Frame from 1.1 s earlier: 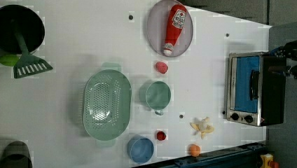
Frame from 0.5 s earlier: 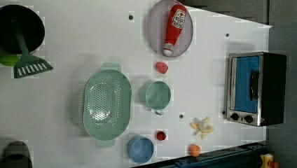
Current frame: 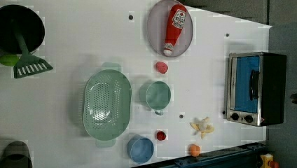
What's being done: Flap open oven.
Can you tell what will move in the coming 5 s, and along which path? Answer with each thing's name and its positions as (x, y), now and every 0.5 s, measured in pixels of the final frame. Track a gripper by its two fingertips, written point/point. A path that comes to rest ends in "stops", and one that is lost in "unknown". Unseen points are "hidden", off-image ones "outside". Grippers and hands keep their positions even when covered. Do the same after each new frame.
blue oven door with black handle: (246, 84) (246, 84) (246, 84) (246, 84) (246, 84) (246, 84) (245, 84) (239, 84) (228, 84) (224, 83) (222, 83)
robot gripper: (290, 97)/(292, 102) (290, 98)/(292, 102) outside (275, 88)/(276, 89) (258, 86)/(259, 87) (253, 85)/(255, 86) (250, 85)/(251, 87) (238, 85)/(240, 86) (221, 84)/(222, 86) (216, 84)/(218, 86) (212, 80)/(213, 83)

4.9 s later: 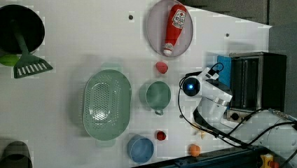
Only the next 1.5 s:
robot gripper: (213, 84)/(214, 85) (208, 70)/(208, 74) (246, 62)/(245, 68) (281, 71)/(281, 76)

